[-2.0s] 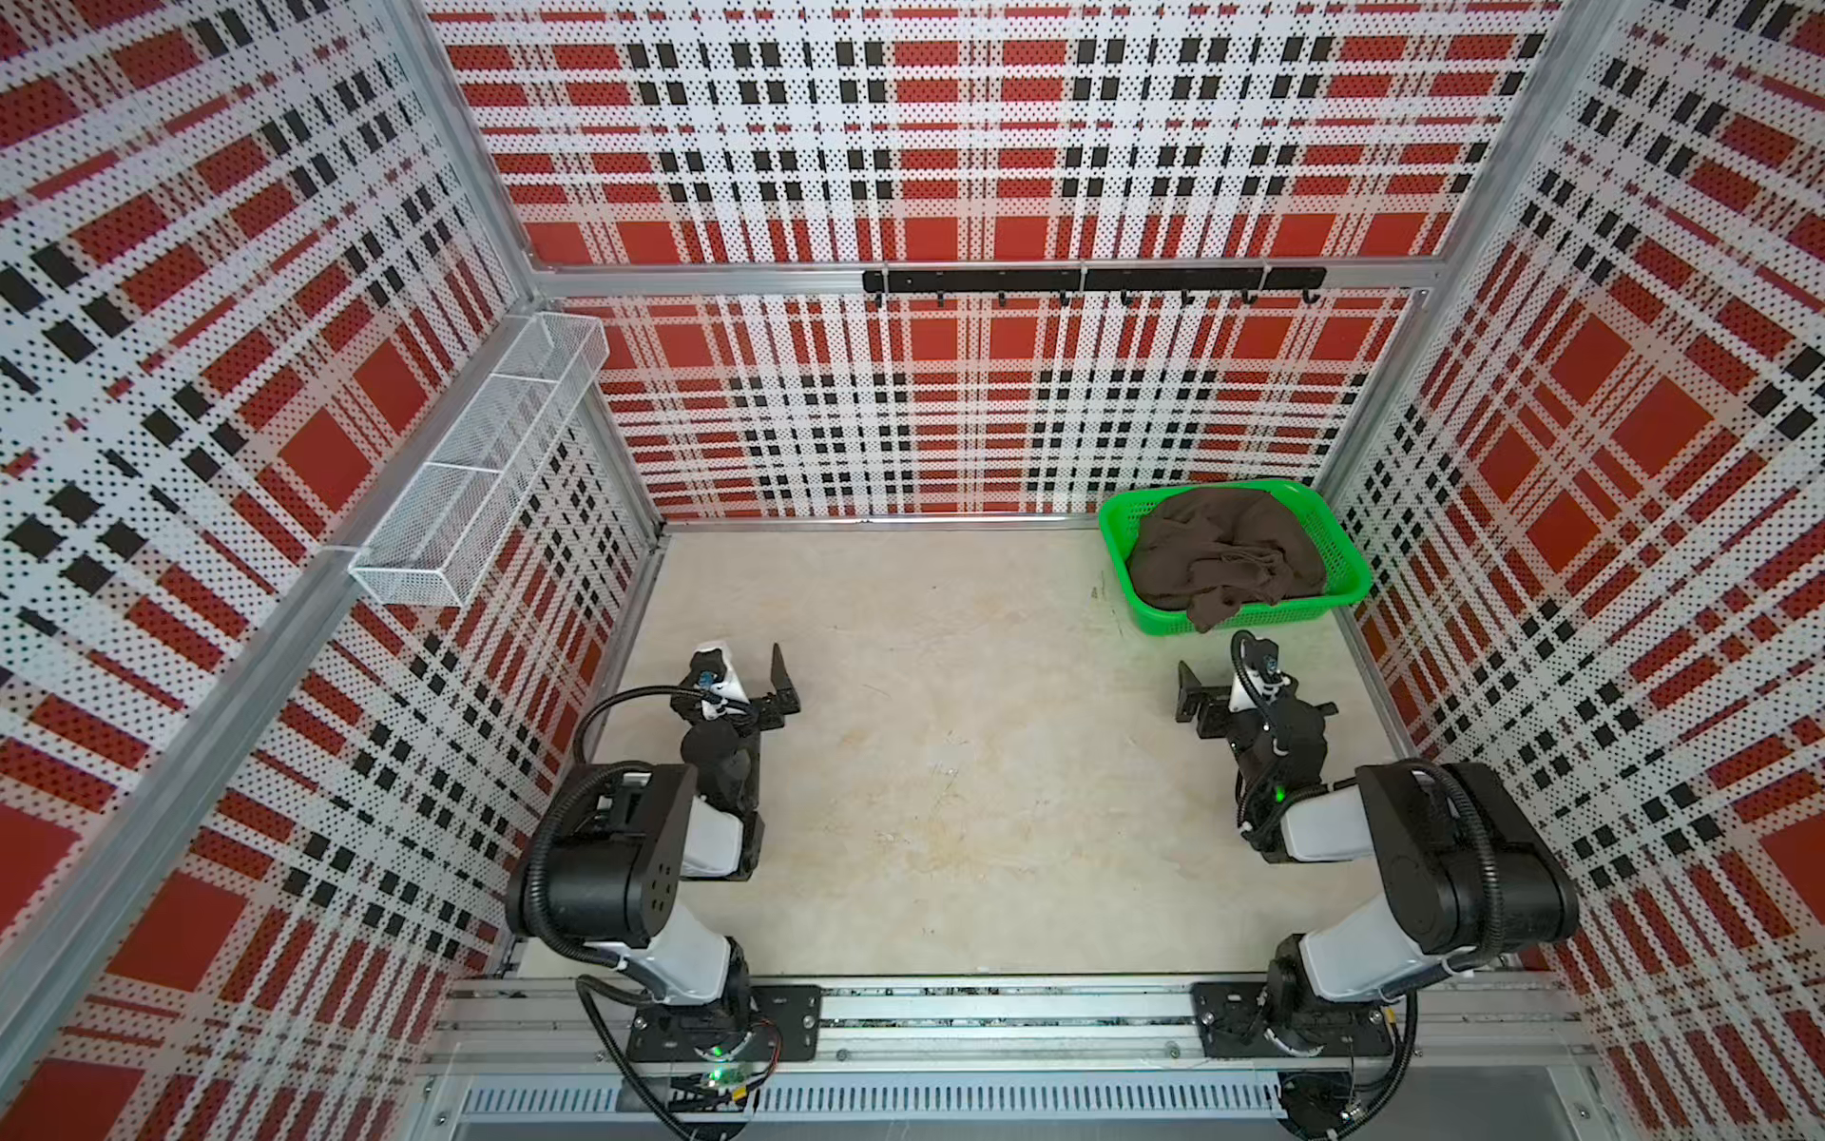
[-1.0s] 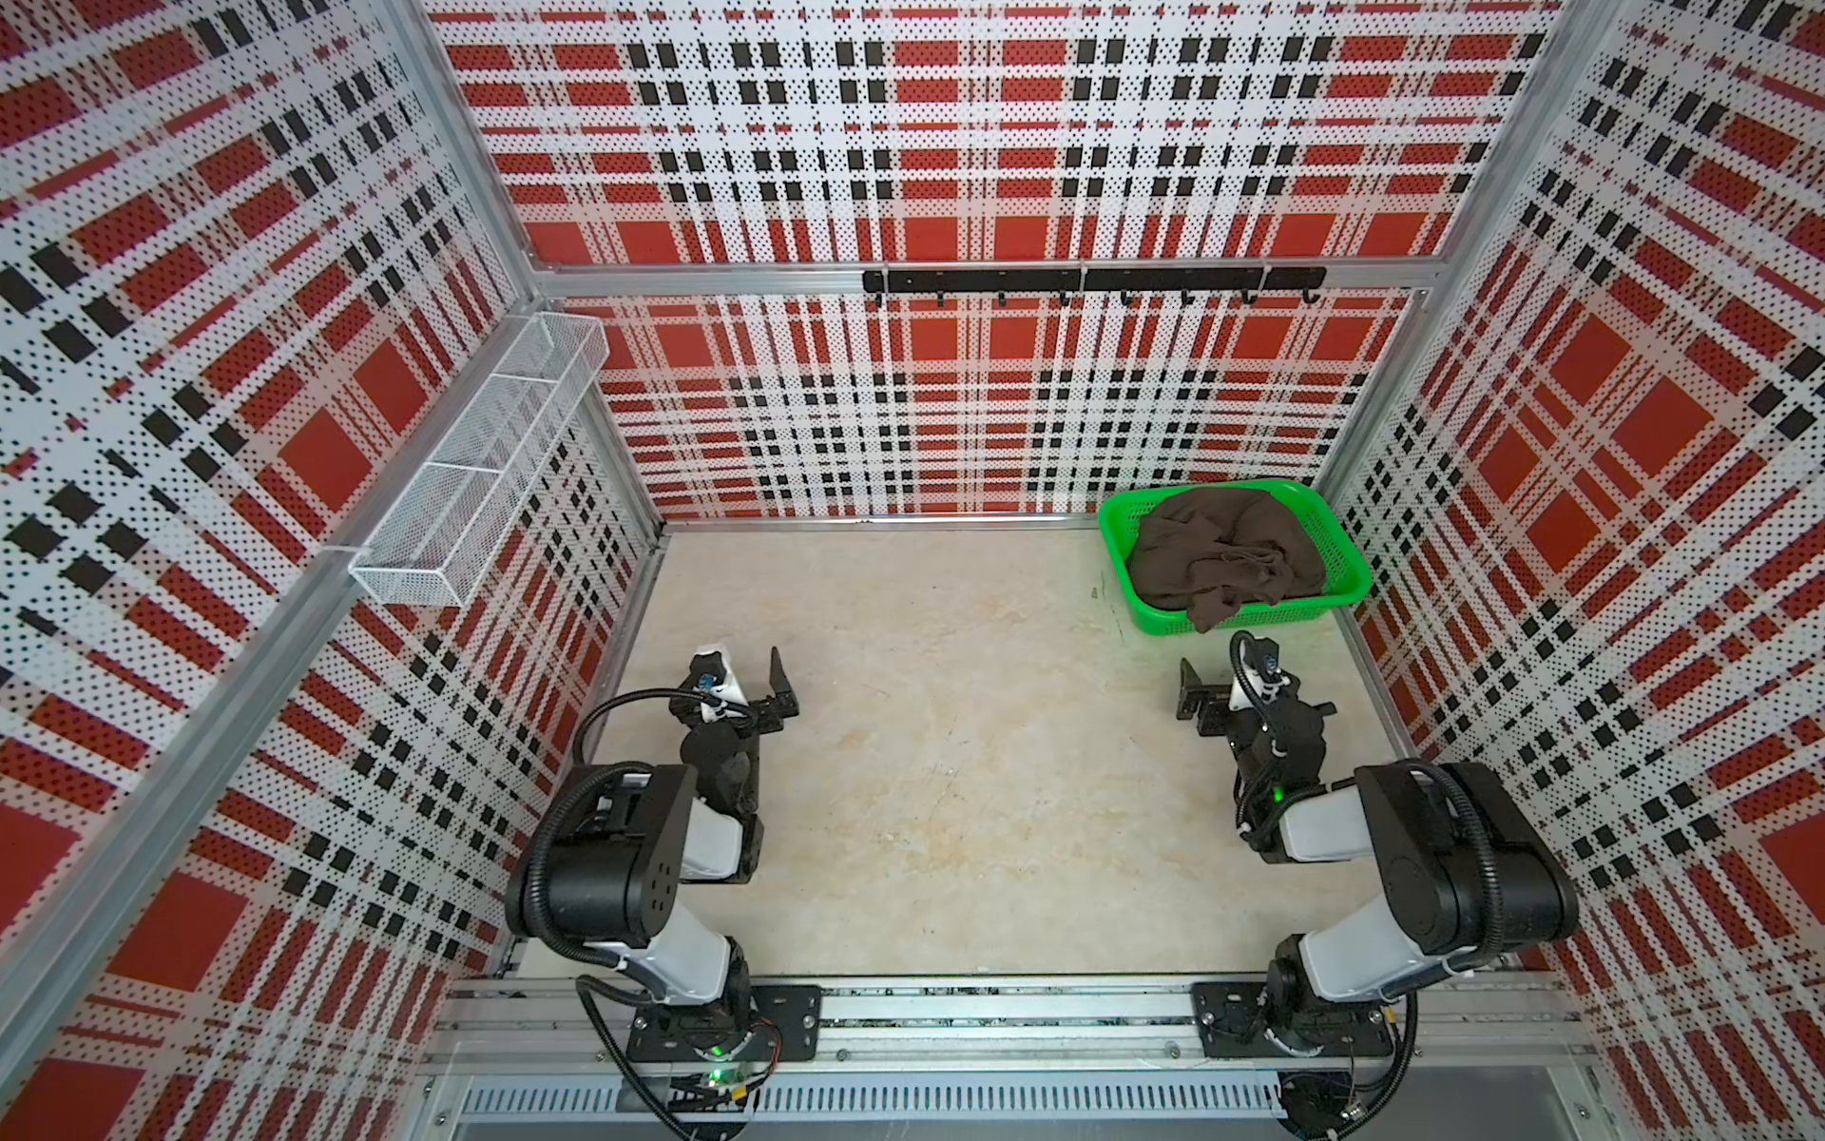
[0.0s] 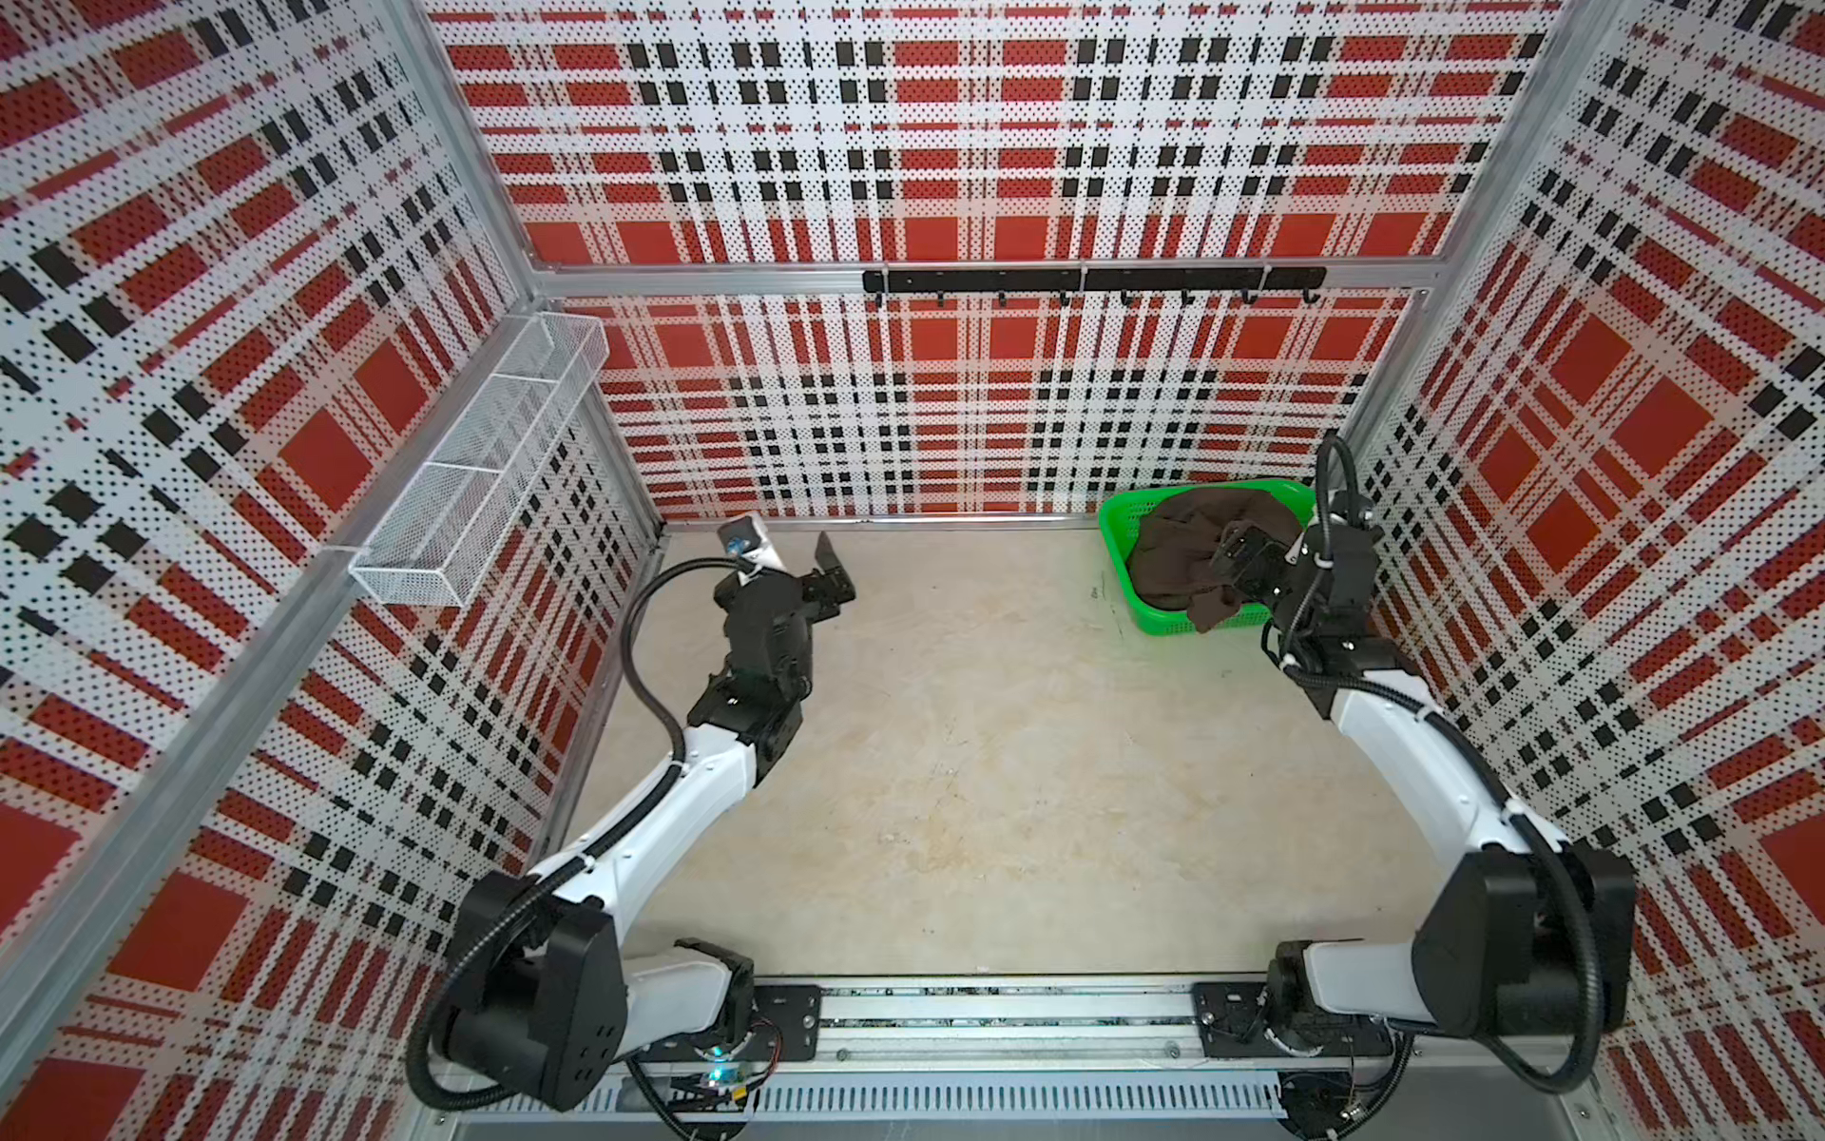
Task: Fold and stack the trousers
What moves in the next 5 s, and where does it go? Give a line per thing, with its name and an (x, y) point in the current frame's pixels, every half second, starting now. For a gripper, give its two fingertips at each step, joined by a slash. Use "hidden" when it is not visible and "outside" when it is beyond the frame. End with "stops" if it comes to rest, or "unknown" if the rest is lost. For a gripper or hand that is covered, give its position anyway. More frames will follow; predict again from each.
brown trousers: (1223, 553) (1223, 553) (1223, 553) (1222, 553) (1216, 551) (1146, 478) (1054, 505) (991, 548) (980, 625) (987, 678) (990, 679)
robot's left gripper: (756, 562)/(825, 538) (873, 611)/(941, 602) (880, 612)/(947, 607) (879, 616)/(947, 612) (879, 616)/(948, 614) (871, 599)/(942, 597) (833, 591)/(909, 583) (772, 578)/(844, 559) (765, 593)/(839, 571) (815, 628)/(887, 615) (940, 641)/(1009, 649)
robot's right gripper: (1234, 526)/(1294, 563) (1254, 519)/(1304, 565) (1242, 531)/(1286, 576) (1222, 526)/(1261, 571) (1222, 544)/(1231, 555) (1173, 393)/(1180, 399) (1066, 301)/(1075, 303) (969, 375)/(978, 374) (959, 496)/(969, 496) (1047, 585)/(1109, 598) (1082, 662)/(1145, 678)

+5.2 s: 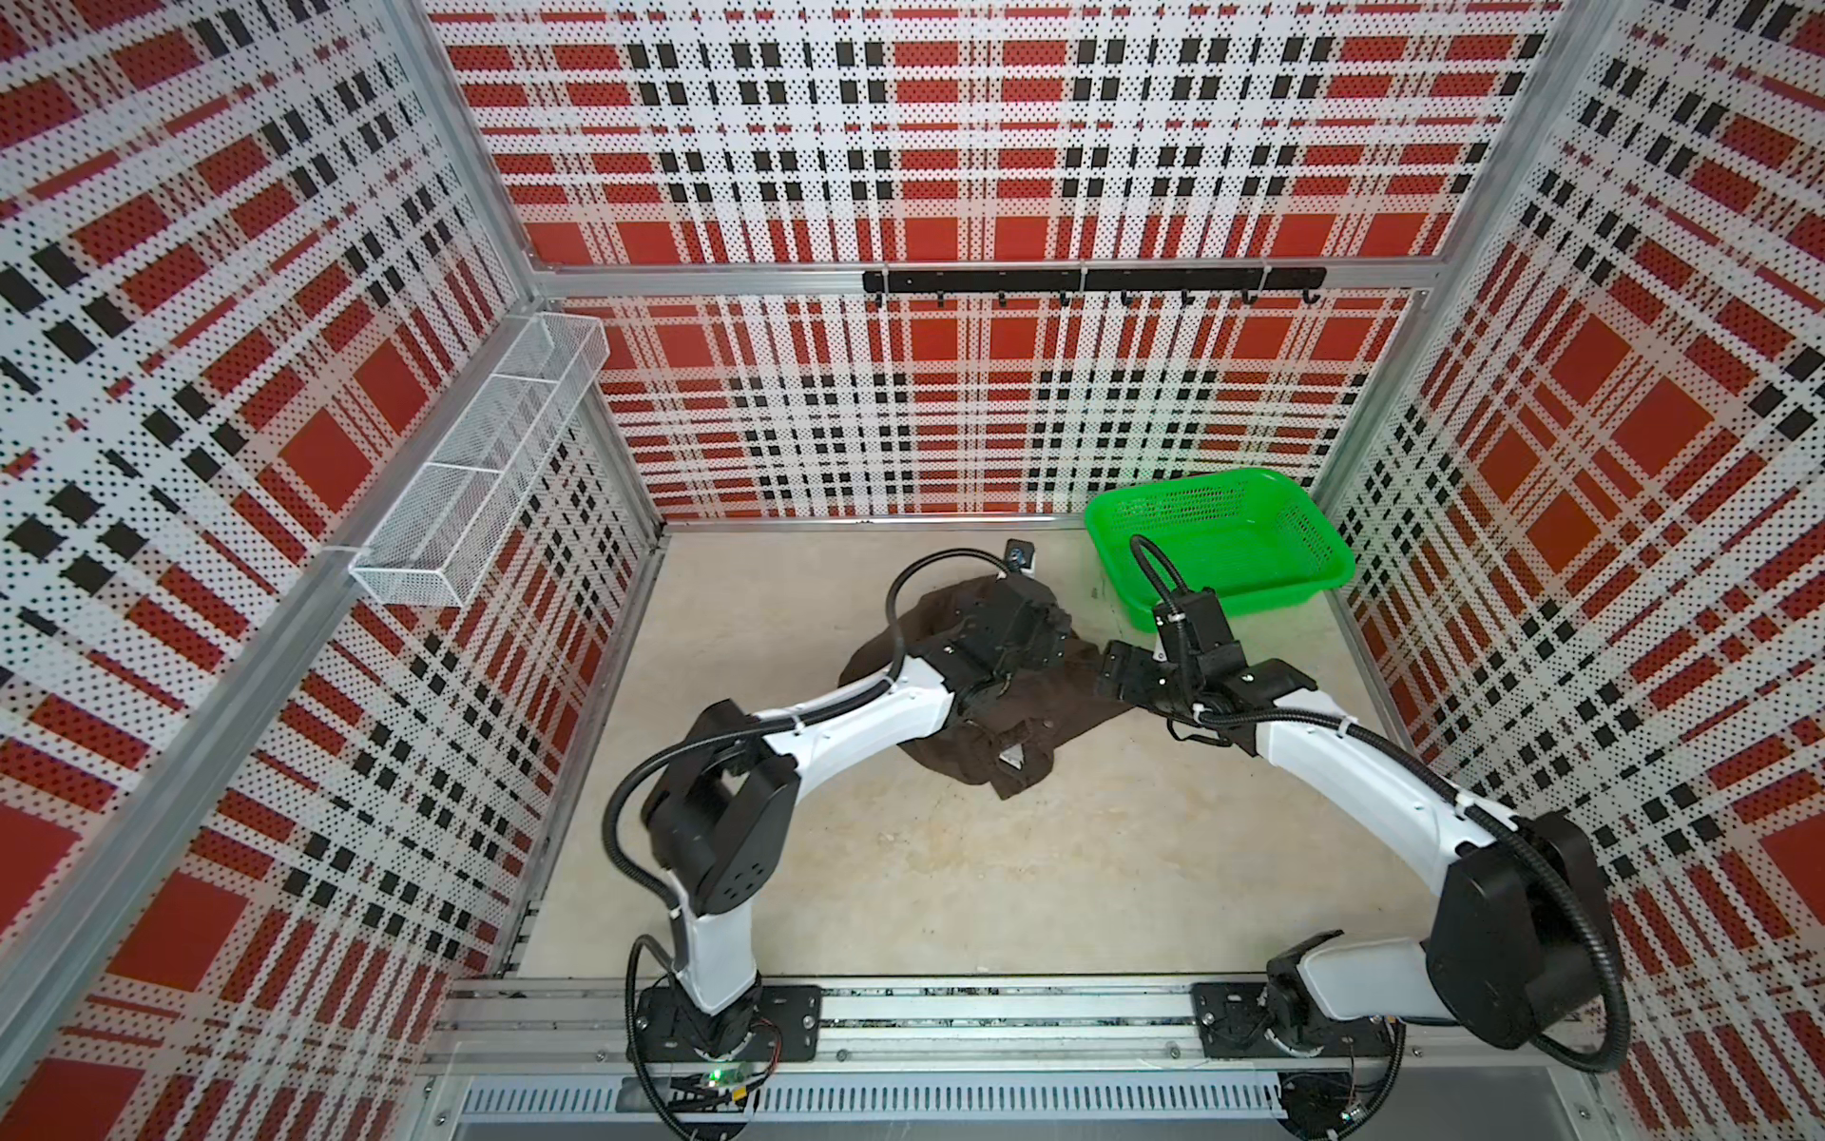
brown trousers: (990, 679) (987, 679) (981, 679) (948, 673) (915, 667) (913, 679) (915, 679) (910, 673) (1055, 725) (1061, 739) (1052, 722)
robot's left gripper: (987, 607)/(1056, 621) (1008, 632)/(1065, 661) (1027, 639)/(1030, 641) (962, 564)/(967, 564) (838, 586)/(843, 585) (847, 601)/(855, 599) (844, 599)/(851, 597) (804, 589)/(821, 583) (647, 580)/(650, 578) (622, 568)/(625, 565) (461, 424)/(465, 421)
robot's right gripper: (1096, 668)/(1158, 689) (1122, 671)/(1181, 701) (1118, 670)/(1173, 700) (1109, 660)/(1159, 691) (1029, 674)/(1076, 701) (964, 636)/(1001, 657) (916, 650)/(932, 657) (974, 640)/(976, 640) (1200, 610)/(1202, 611) (1249, 618)/(1251, 619) (1306, 485)/(1308, 487)

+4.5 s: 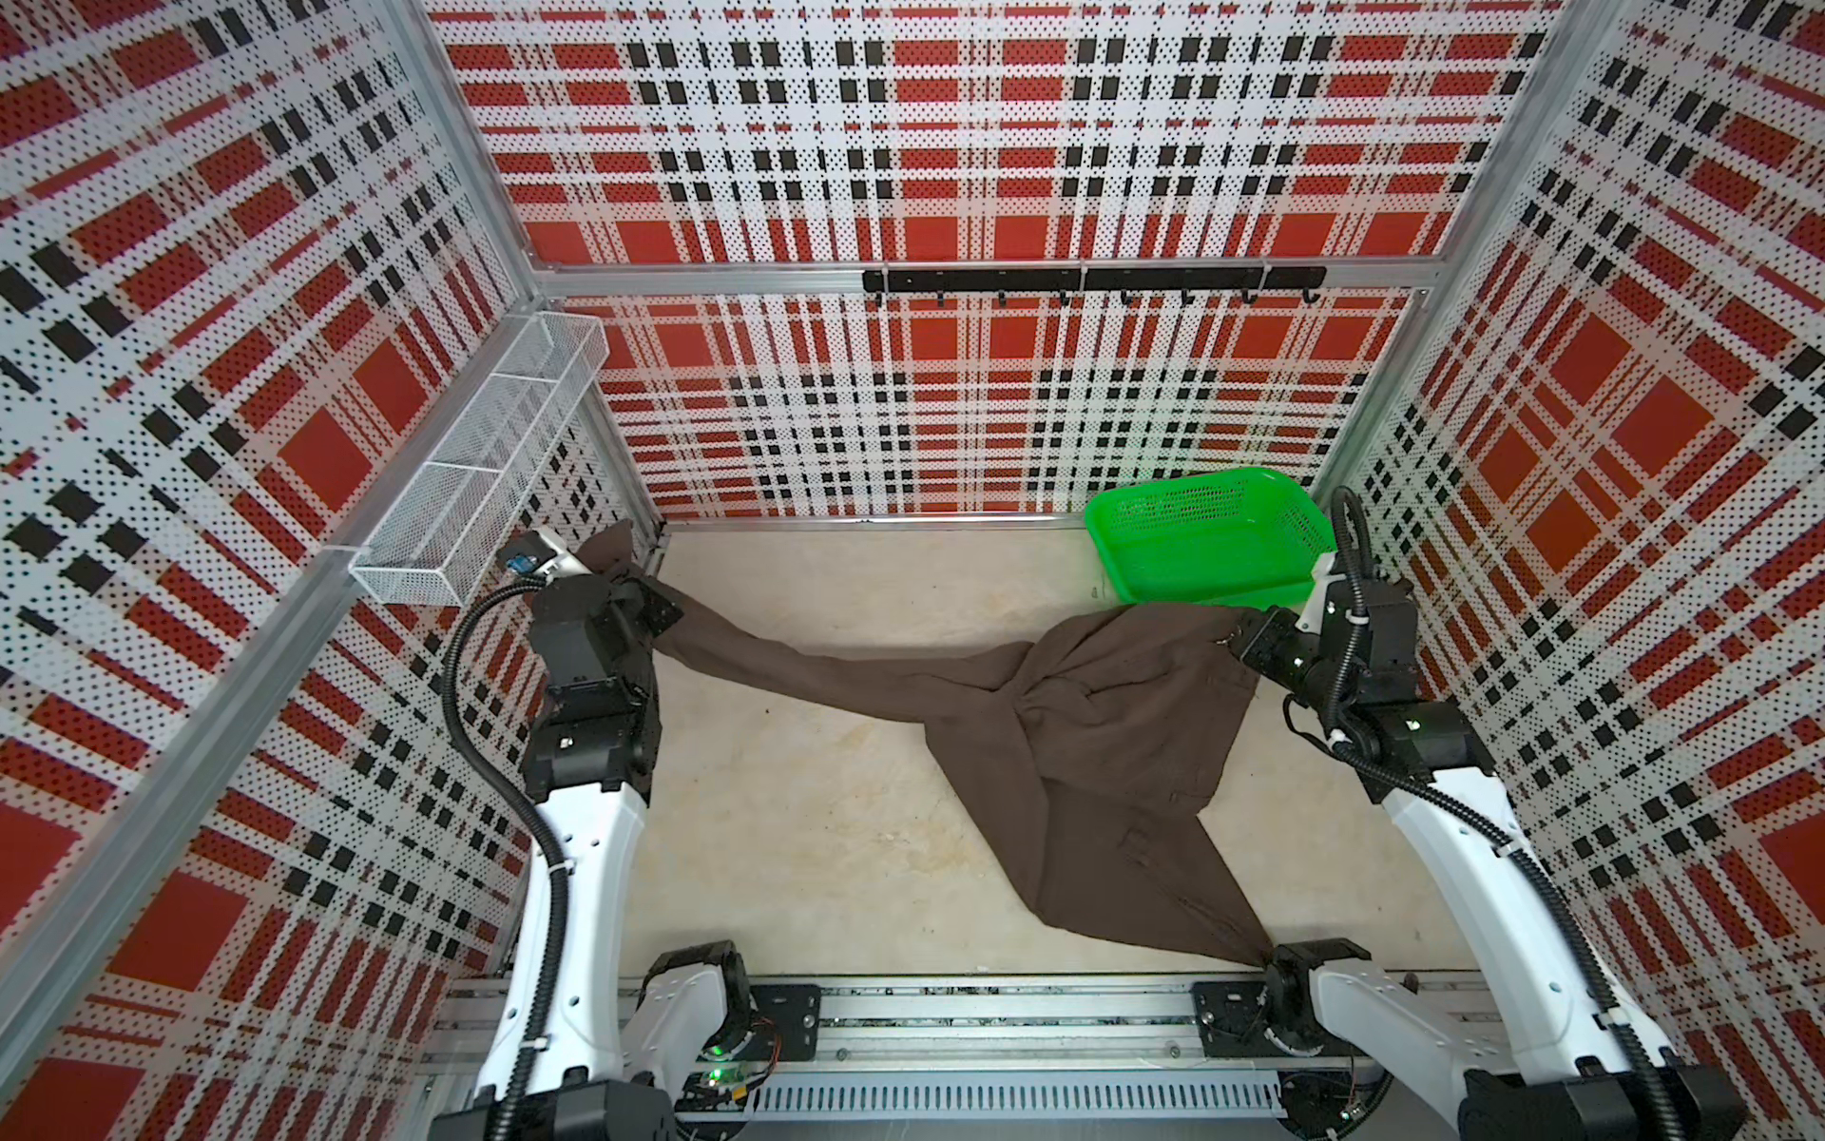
brown trousers: (1061, 739) (1052, 722) (1044, 705) (1056, 715) (1068, 725) (1078, 733) (1078, 733) (1070, 731) (1033, 721) (996, 711) (981, 707)
robot's left gripper: (622, 568)/(625, 565) (461, 424)/(465, 421) (563, 516)/(566, 514) (663, 622)/(666, 620) (709, 528)/(728, 516) (721, 589)/(781, 558) (886, 768)/(942, 751) (931, 769)/(945, 764) (876, 673)/(878, 673) (775, 604)/(777, 603) (774, 605)/(775, 604)
robot's right gripper: (1249, 618)/(1251, 619) (1306, 486)/(1308, 487) (1330, 583)/(1332, 584) (1332, 659)/(1334, 660) (1321, 609)/(1323, 611) (1302, 601)/(1348, 637) (1258, 651)/(1301, 688) (1252, 656)/(1295, 694) (1240, 660)/(1283, 699) (1198, 733)/(1235, 774) (1150, 780)/(1185, 821)

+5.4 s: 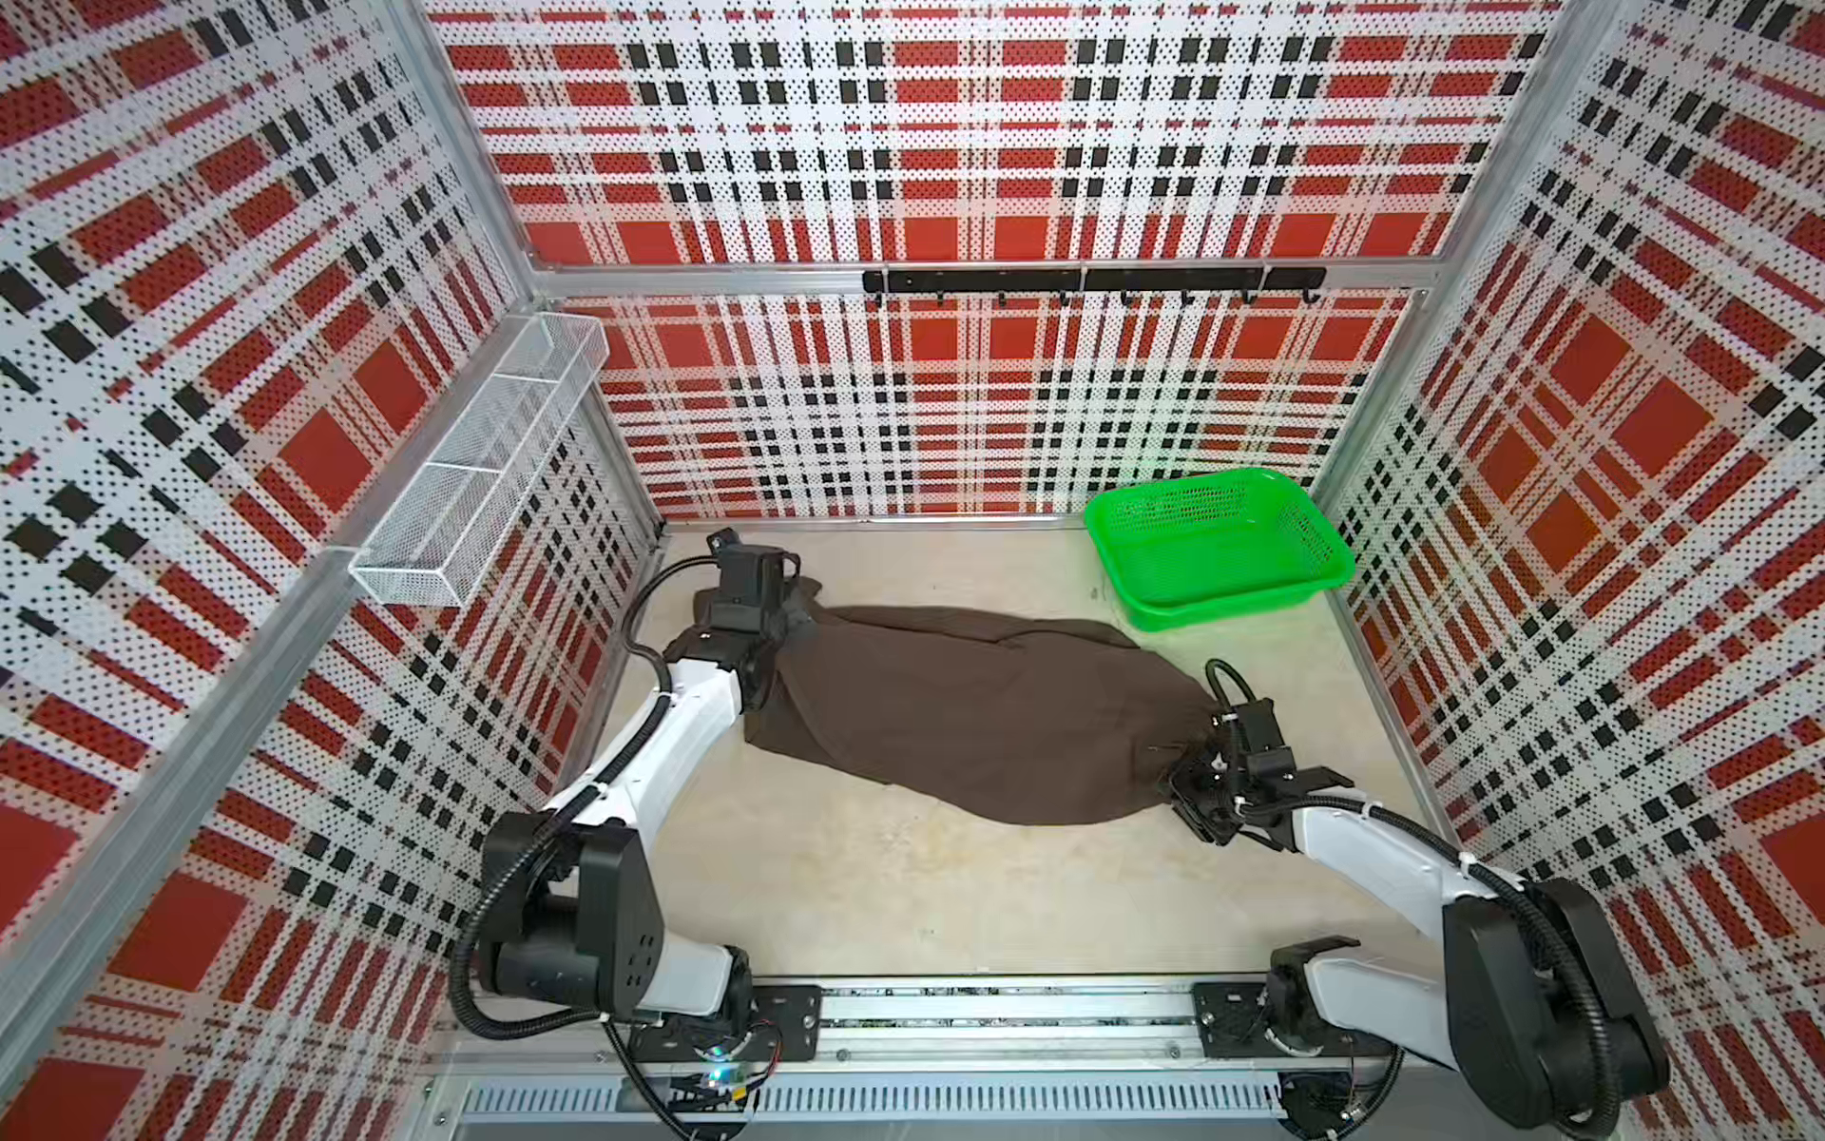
brown trousers: (981, 707) (967, 693) (964, 685) (997, 677) (1016, 679) (1020, 679) (1013, 665) (1029, 679) stops
robot's left gripper: (773, 608)/(775, 607) (759, 615)/(786, 603) (814, 662)/(857, 651) (787, 736)/(831, 713) (792, 754)/(830, 730) (815, 735)/(817, 734) (844, 520)/(846, 519) (888, 687)/(923, 684) (891, 544)/(936, 534) (922, 598)/(962, 597) (918, 607)/(951, 609)
robot's right gripper: (1154, 781)/(1176, 808) (1176, 736)/(1178, 738) (1238, 646)/(1240, 649) (1316, 591)/(1317, 594) (1345, 588)/(1346, 591) (1341, 588)/(1342, 591) (1285, 631)/(1287, 633) (1290, 654)/(1291, 656) (1289, 660)/(1291, 663) (1281, 680)/(1283, 683) (1277, 689)/(1278, 692)

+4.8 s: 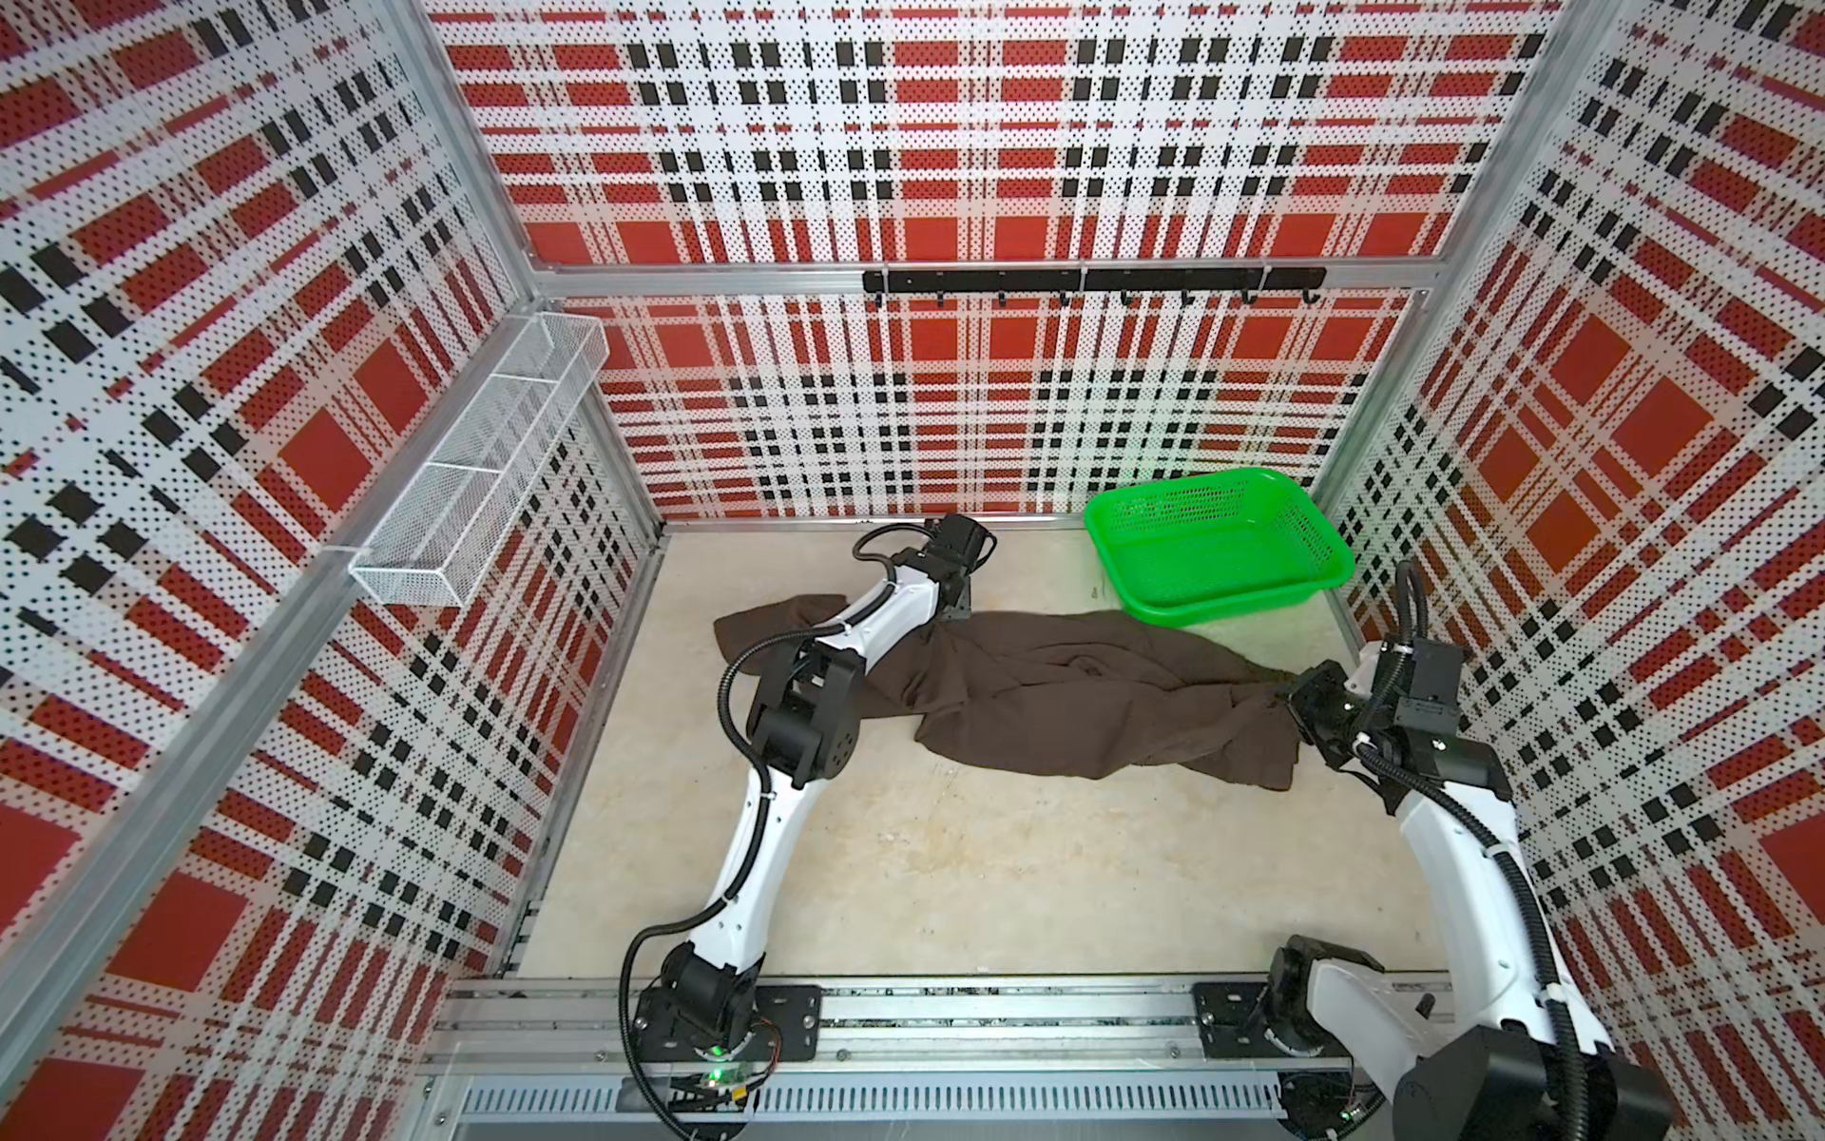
brown trousers: (1027, 687) (1027, 687) (1025, 682) (1007, 686) (1010, 651) (1000, 652) (1021, 687) (1040, 691) (1029, 683) (1025, 689) (1033, 712)
robot's left gripper: (920, 602)/(949, 603) (923, 610)/(933, 611) (883, 549)/(887, 549) (595, 594)/(598, 591) (643, 570)/(647, 568) (551, 531)/(554, 528) (541, 575)/(545, 572) (668, 603)/(671, 600) (617, 657)/(620, 654) (590, 625)/(594, 622) (608, 752)/(612, 749)
robot's right gripper: (1277, 689)/(1278, 692) (1277, 689)/(1278, 692) (1289, 666)/(1290, 669) (1321, 660)/(1323, 662) (1325, 637)/(1326, 639) (1399, 572)/(1401, 575) (1345, 765)/(1347, 768) (1361, 682)/(1363, 686) (1367, 691)/(1369, 694) (1418, 633)/(1420, 636) (1409, 775)/(1411, 779)

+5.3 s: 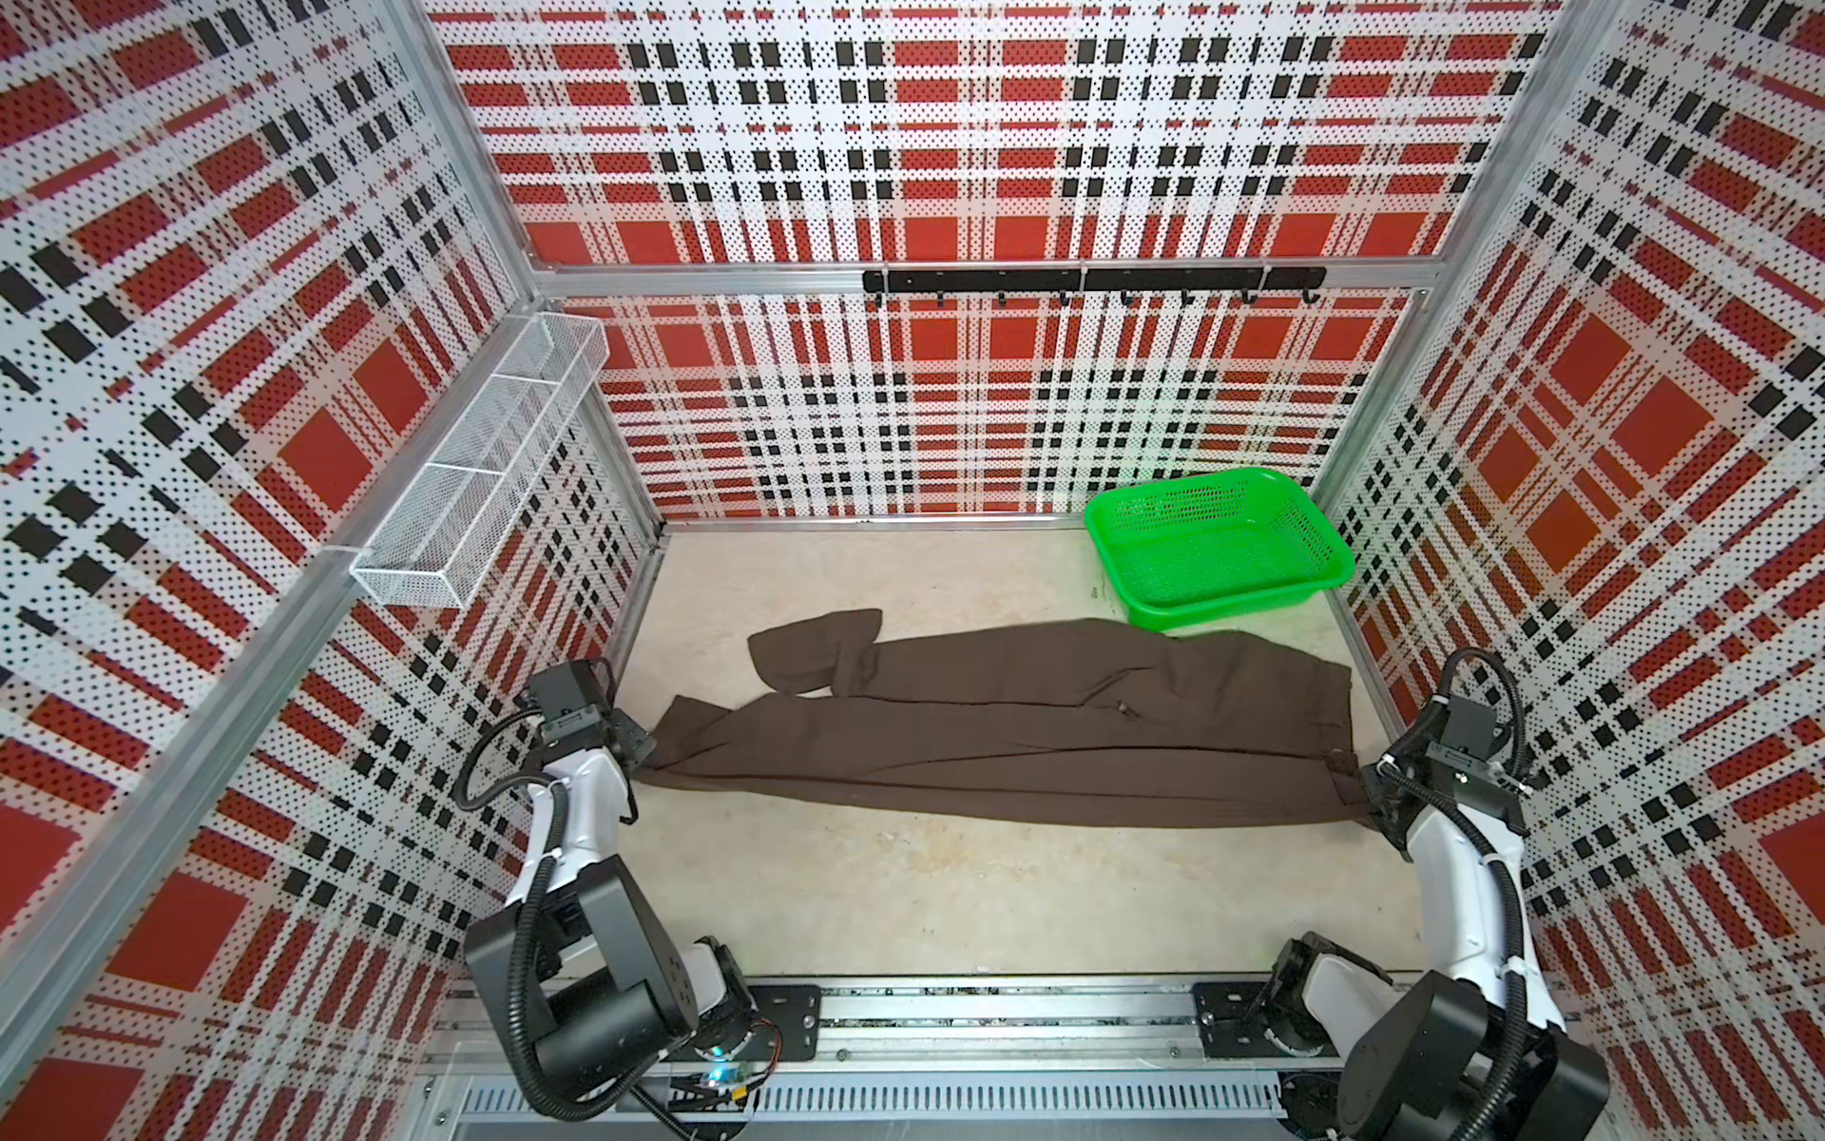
robot's left gripper: (602, 768)/(615, 755) (603, 683)/(654, 642) (778, 593)/(832, 569) (835, 596)/(883, 583) (857, 622)/(885, 622) (840, 578)/(842, 578) (742, 553)/(744, 552) (680, 635)/(682, 633) (659, 645)/(702, 610) (683, 624)/(727, 591) (685, 624)/(729, 593)
robot's right gripper: (1406, 809)/(1408, 814) (1408, 724)/(1434, 795) (1309, 668)/(1339, 726) (1288, 668)/(1319, 721) (1283, 676)/(1313, 726) (1282, 677)/(1311, 724) (1265, 719)/(1287, 752) (1264, 761)/(1282, 787) (1318, 661)/(1352, 714) (1328, 651)/(1356, 692) (1315, 647)/(1342, 680)

